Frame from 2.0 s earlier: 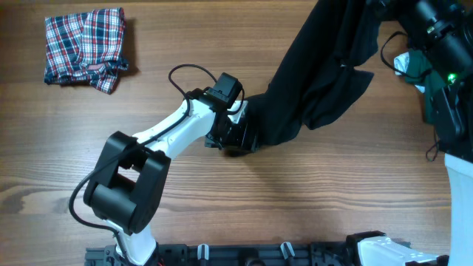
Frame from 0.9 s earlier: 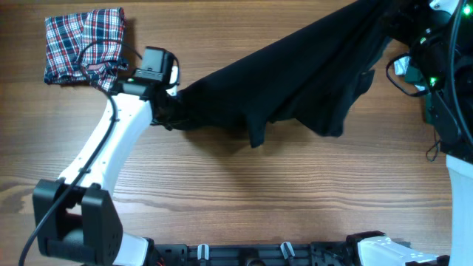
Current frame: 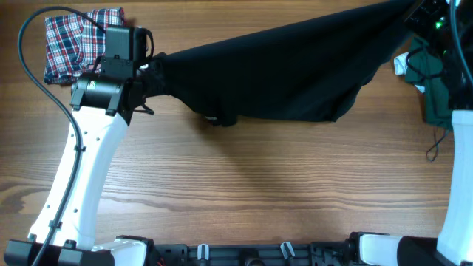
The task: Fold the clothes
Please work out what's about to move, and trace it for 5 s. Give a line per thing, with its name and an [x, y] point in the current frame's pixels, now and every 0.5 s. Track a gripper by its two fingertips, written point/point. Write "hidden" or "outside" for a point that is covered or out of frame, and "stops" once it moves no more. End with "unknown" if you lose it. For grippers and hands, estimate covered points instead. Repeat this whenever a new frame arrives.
black polo shirt: [285, 72] [272, 72] [244, 105] [244, 105] [244, 105] [244, 105] [244, 105] [244, 105] [244, 105] [244, 105] [262, 96]
robot's left gripper: [147, 76]/[147, 76] [135, 69]/[136, 69] [131, 84]/[150, 80] [140, 114]/[154, 110] [150, 147]/[172, 140] [151, 147]/[174, 138] [151, 146]/[174, 138] [151, 146]/[174, 138] stops
robot's right gripper: outside outside [360, 9]/[395, 26] [351, 57]/[387, 73] [324, 101]/[354, 115] [312, 101]/[336, 110] [295, 103]/[317, 109] [304, 106]/[308, 108] [314, 107]/[318, 108] [310, 92]/[311, 92] [348, 40]/[348, 40]

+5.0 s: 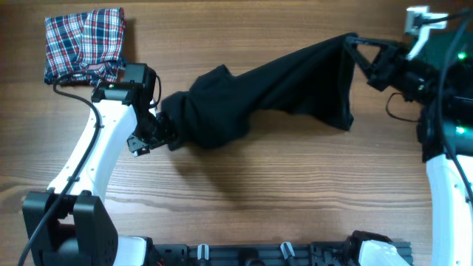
black polo shirt: [262, 96] [275, 97] [281, 97] [282, 96] [282, 96] [276, 99] [263, 99] [266, 86] [268, 86] [270, 93] [267, 77]
robot's left gripper: [150, 150]/[174, 141] [178, 165]/[212, 157] [187, 153]/[220, 144] [188, 156]/[220, 148] [203, 147]/[204, 146] [170, 120]/[170, 120] [135, 109]/[136, 109] [122, 96]/[122, 96] [117, 95]/[117, 95] [106, 93]/[106, 93] [105, 70]/[105, 70]
robot's right gripper: [348, 40]/[348, 40] [362, 35]/[362, 35] [361, 37]/[361, 37] [360, 34]/[360, 34] [359, 36]/[359, 36] [362, 43]/[362, 43] [385, 51]/[385, 51] [400, 33]/[401, 33] [411, 29]/[411, 29] [426, 19]/[427, 19] [425, 12]/[425, 12]

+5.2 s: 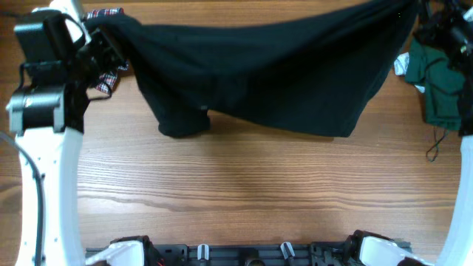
black polo shirt: [266, 70] [265, 26] [277, 58] [258, 89] [253, 95] [254, 95] [255, 95] [254, 96] [253, 99] [251, 107] [247, 113]
robot's left gripper: [111, 34]/[111, 34] outside [153, 41]/[155, 40] [146, 84]/[162, 77] [148, 96]/[173, 85] [196, 136]/[218, 128] [187, 126]/[209, 119] [201, 122]/[217, 119] [208, 133]/[208, 133] [205, 137]/[205, 137] [204, 171]/[204, 171]
robot's right gripper: outside outside [386, 4]/[387, 4] [378, 43]/[382, 46] [368, 41]/[394, 57] [361, 43]/[388, 58] [361, 43]/[388, 57] [361, 43]/[388, 57] [360, 43]/[388, 57] [357, 46]/[385, 59] [356, 48]/[384, 62]

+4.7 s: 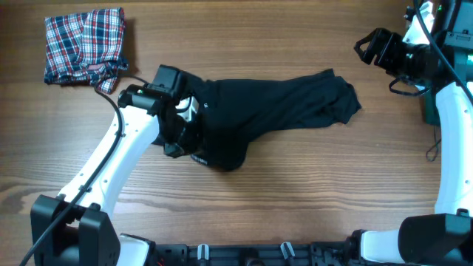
black polo shirt: [250, 110] [245, 115] [245, 115] [245, 115] [245, 115] [244, 116] [244, 116] [242, 118] [245, 125] [253, 137] [259, 147]
robot's left gripper: [206, 149]/[206, 149] [208, 178]/[213, 177] [191, 179]/[222, 171] [197, 173]/[226, 166] [210, 170]/[213, 170] [210, 172]/[211, 172] [210, 172]/[211, 172] [210, 173]/[210, 173] [204, 189]/[205, 189] [193, 223]/[194, 222] [195, 217]/[195, 216]
robot's right gripper: [357, 46]/[384, 60] [356, 48]/[384, 62] [357, 46]/[385, 61] [357, 46]/[385, 60] [334, 73]/[359, 85] [335, 81]/[360, 94] [339, 87]/[353, 93] [344, 99]/[344, 99] [354, 109]/[354, 109] [363, 133]/[363, 133] [360, 124]/[390, 138]

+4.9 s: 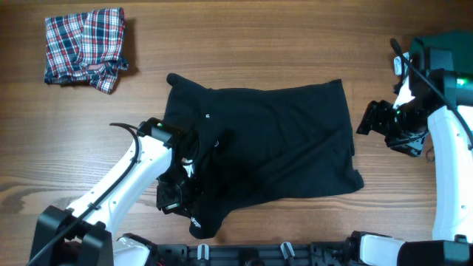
black polo shirt: [259, 146] [260, 147] [260, 148] [260, 148] [260, 148] [260, 148] [261, 145] [258, 138] [265, 131] [272, 129] [272, 129]
robot's left gripper: [194, 217]/[196, 217] [190, 191]/[207, 188] [196, 119]/[214, 116] [190, 97]/[190, 97] [193, 101]/[193, 101] [194, 102]/[194, 102] [198, 87]/[198, 87] [184, 71]/[184, 71] [141, 75]/[159, 69] [176, 75]/[201, 72] [209, 113]/[233, 111]
robot's right gripper: [360, 130]/[391, 144] [354, 95]/[380, 108] [327, 85]/[332, 87] [329, 85]/[329, 85] [324, 91]/[325, 91] [322, 94]/[322, 94] [319, 80]/[319, 80] [318, 70]/[318, 70] [338, 67]/[349, 74] [340, 58]/[368, 73] [351, 63]/[383, 79]

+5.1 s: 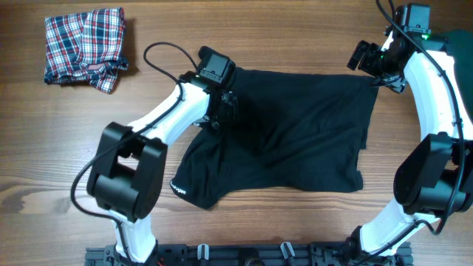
black polo shirt: [272, 129] [268, 131] [262, 132] [256, 132] [256, 132] [256, 132] [247, 135] [244, 137] stops
robot's left gripper: [208, 118]/[232, 116] [213, 116]/[213, 116] [172, 118]/[176, 117] [160, 122]/[177, 119] [174, 114]/[198, 117] [185, 119]/[186, 120] [169, 128]/[169, 128] [168, 122]/[168, 122] [169, 122]/[169, 122] [168, 123]/[171, 123] [159, 129]/[160, 129]
robot's right gripper: [351, 64]/[383, 80] [351, 64]/[383, 80] [351, 65]/[383, 81] [350, 64]/[381, 80] [347, 64]/[378, 80] [347, 64]/[379, 80] [347, 62]/[379, 78] [313, 97]/[314, 97] [305, 102]/[305, 102] stops

